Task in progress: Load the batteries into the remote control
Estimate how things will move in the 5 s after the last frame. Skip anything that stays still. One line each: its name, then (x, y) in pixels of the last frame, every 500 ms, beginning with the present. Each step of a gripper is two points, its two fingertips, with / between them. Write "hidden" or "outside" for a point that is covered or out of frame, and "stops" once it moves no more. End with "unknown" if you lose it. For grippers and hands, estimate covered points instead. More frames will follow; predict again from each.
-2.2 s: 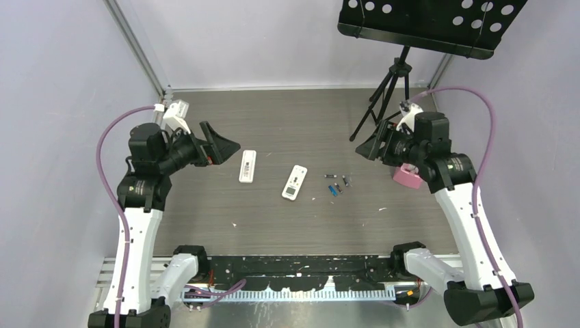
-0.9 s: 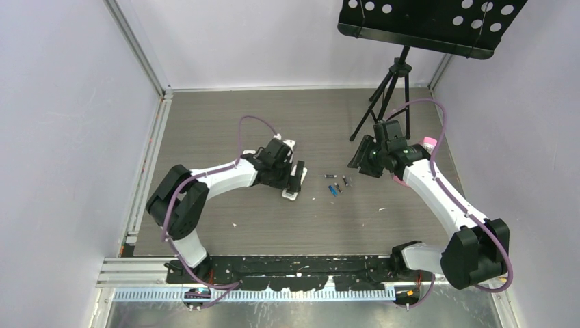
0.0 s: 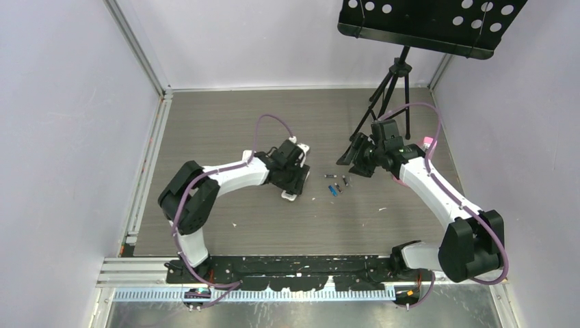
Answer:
white remote control: (295, 182) (318, 164) (323, 152) (321, 152) (323, 149) (317, 156) (313, 160) (306, 158) (295, 164) (298, 195) (297, 203)
small beige battery cover: hidden hidden hidden hidden hidden hidden (324, 157) (317, 154) (307, 160) (310, 197) (308, 206)
robot's left gripper: (289, 186)/(301, 191) (319, 171)/(326, 168) (325, 162)/(328, 155) (323, 163)/(325, 157) (318, 161)/(327, 153) (298, 152)/(316, 160) (299, 162)/(312, 167) (304, 165)/(307, 166) (286, 167)/(289, 167) (291, 195)/(294, 193) (290, 203)/(293, 201)
robot's right gripper: (338, 163)/(350, 170) (322, 141)/(333, 154) (326, 136)/(332, 150) (321, 135)/(324, 147) (327, 132)/(328, 143) (326, 147)/(328, 161) (317, 150)/(319, 165) (317, 151)/(319, 165) (319, 158)/(330, 169) (314, 190)/(319, 192) (310, 197)/(318, 201)

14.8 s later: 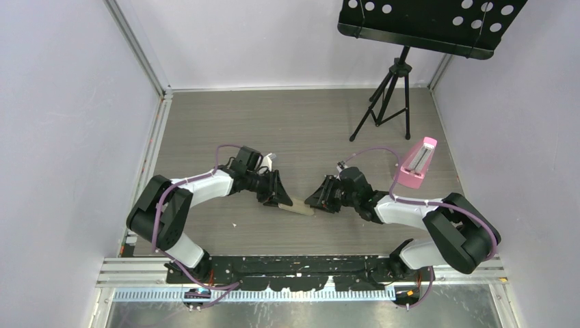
robot's right gripper: (306, 202)/(311, 205) (306, 201)/(311, 205) (306, 202)/(312, 205) (306, 200)/(311, 204) (302, 197)/(307, 202) (301, 196)/(308, 203) (322, 194)/(339, 201) (319, 199)/(330, 203) (307, 207)/(315, 210) (302, 206)/(308, 208) (302, 209)/(309, 212)

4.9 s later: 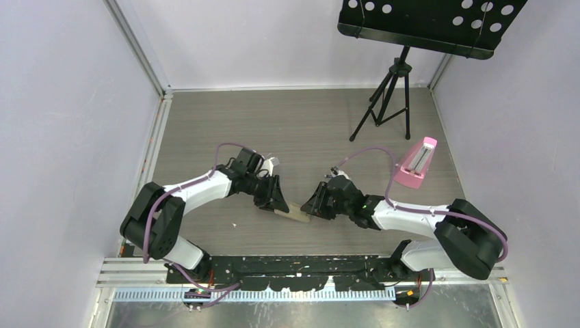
white remote control: (292, 212) (291, 212) (291, 212) (291, 212) (289, 211) (288, 211) (288, 211) (289, 211) (283, 196) (283, 184) (291, 167)
small beige battery cover: (304, 215) (303, 215) (303, 215) (302, 214) (301, 214) (300, 214) (300, 214) (301, 213) (313, 209) (319, 207) (320, 207)
robot's left gripper: (283, 212)/(288, 211) (282, 212)/(287, 211) (282, 212)/(287, 210) (282, 211)/(287, 210) (282, 211)/(286, 210) (281, 211)/(285, 210) (279, 212)/(284, 211) (280, 212)/(286, 211) (276, 198)/(282, 198) (272, 183)/(279, 184) (290, 154)/(294, 158)
robot's right gripper: (302, 208)/(308, 211) (302, 210)/(309, 213) (304, 211)/(308, 213) (303, 211)/(306, 212) (299, 209)/(306, 212) (298, 208)/(303, 211) (298, 208)/(302, 210) (301, 208)/(306, 210) (309, 189)/(315, 192) (313, 199)/(329, 202) (304, 165)/(323, 156)

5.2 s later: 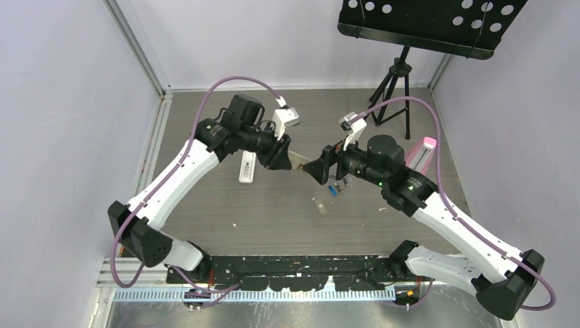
white remote control: (294, 160) (291, 174) (288, 184) (292, 170) (293, 151) (293, 146) (287, 151) (279, 171) (277, 179) stops
robot's left gripper: (289, 161)/(292, 166) (283, 174)/(284, 181) (284, 182)/(283, 189) (293, 165)/(296, 181) (298, 132)/(306, 139) (299, 127)/(300, 129) (293, 133)/(297, 135) (281, 161)/(286, 163) (283, 166)/(287, 168) stops
robot's right gripper: (305, 166)/(323, 154) (301, 194)/(309, 178) (298, 196)/(299, 191) (296, 186)/(298, 183) (293, 163)/(295, 161) (294, 157)/(295, 155) (301, 153)/(309, 152) (330, 174)/(338, 175) (330, 181)/(339, 181) (327, 186)/(333, 185) (329, 188)/(332, 187)

